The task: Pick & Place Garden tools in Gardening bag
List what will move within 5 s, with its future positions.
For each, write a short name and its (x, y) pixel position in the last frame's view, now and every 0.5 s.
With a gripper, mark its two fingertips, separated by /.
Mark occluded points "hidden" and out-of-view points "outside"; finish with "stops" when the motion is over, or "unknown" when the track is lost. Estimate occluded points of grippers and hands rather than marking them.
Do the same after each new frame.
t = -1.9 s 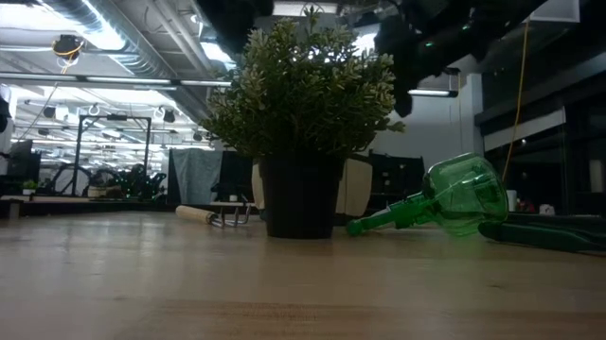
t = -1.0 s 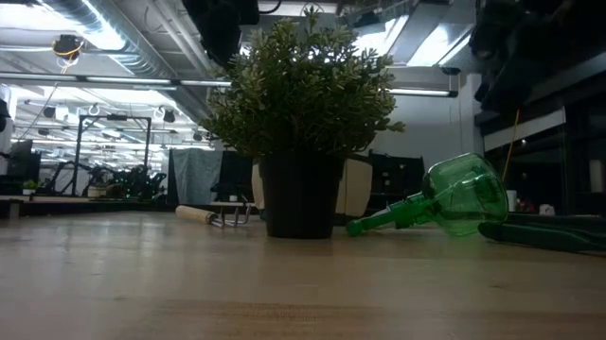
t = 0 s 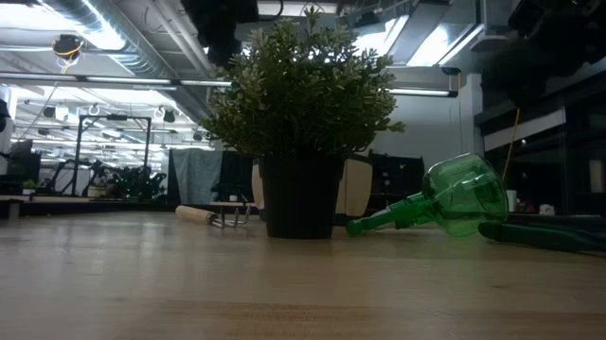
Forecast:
wooden-handled hand rake: (213, 215) (213, 215) (213, 215) (213, 215) (217, 215) (212, 215) (203, 201) (212, 158) (234, 98) (255, 53) (261, 19)
robot's left gripper: (245, 79)/(242, 72) (220, 117)/(213, 112) (199, 174)/(186, 173) (198, 197)/(183, 198) (204, 224)/(192, 225) (192, 224)/(188, 224) (187, 205)/(185, 205) (196, 163)/(196, 163) (216, 103)/(218, 102) (235, 52)/(238, 50) (242, 14)/(244, 9)

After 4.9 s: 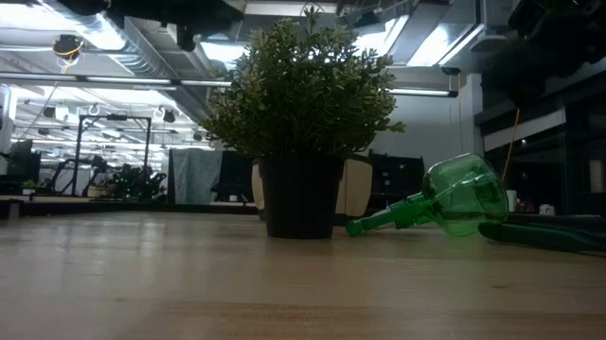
wooden-handled hand rake: (261, 19) hidden hidden hidden (330, 8) (331, 19) (331, 26) hidden hidden hidden hidden
robot's left gripper: (241, 21)/(243, 17) outside (276, 4)/outside (321, 7)/(322, 2) (334, 28)/(335, 24) (329, 55)/(330, 53) (317, 82)/(317, 83) (286, 119)/(283, 122) (298, 121)/(295, 124) (307, 131)/(303, 136) (307, 130)/(303, 135)

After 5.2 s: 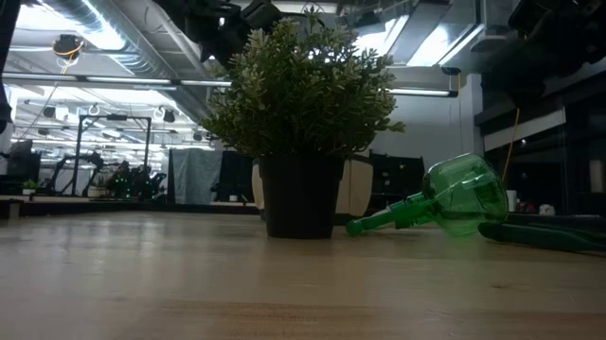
robot's left gripper: (307, 130)/(303, 135) (307, 118)/(303, 125) (306, 114)/(303, 122) (295, 104)/(292, 111) (269, 49)/(267, 46) (215, 64)/(206, 53) (162, 85)/(142, 74) (86, 108)/(48, 93) outside outside outside

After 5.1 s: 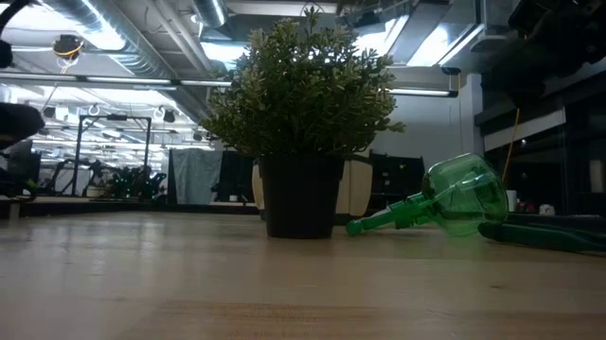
wooden-handled trowel: hidden hidden hidden hidden hidden hidden (26, 219) (61, 218) (83, 217) (102, 215) (119, 213)
robot's left gripper: outside outside outside outside outside (4, 227)/outside (80, 222)/(67, 225) (126, 219)/(119, 222) (152, 219)/(149, 221) (171, 215)/(172, 216) (176, 215)/(179, 215)

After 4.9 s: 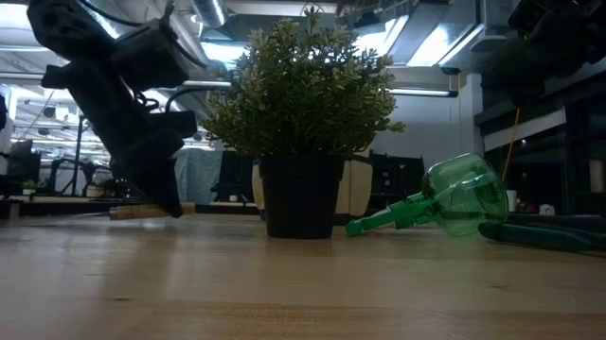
wooden-handled trowel: (117, 213) (141, 206) (177, 186) (221, 135) (258, 74) (282, 29) (292, 19) hidden hidden hidden hidden
robot's left gripper: (176, 214)/(178, 215) (189, 209)/(191, 210) (220, 184)/(223, 184) (261, 125)/(264, 126) (285, 60)/(289, 61) (296, 5)/(300, 3) outside (323, 6)/(326, 0) (350, 52)/(352, 47) (354, 51)/(355, 48) (350, 66)/(350, 63)

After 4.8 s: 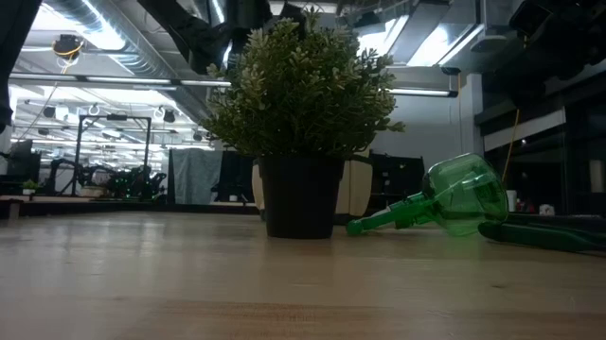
robot's left gripper: (354, 52)/(354, 49) (343, 88)/(343, 86) (341, 96)/(341, 94) (341, 96)/(341, 93) (343, 85)/(343, 80) (326, 41)/(326, 36) (285, 39)/(286, 33) (261, 72)/(260, 67) (223, 77)/(223, 76) (198, 103)/(198, 103) (195, 111)/(195, 110)

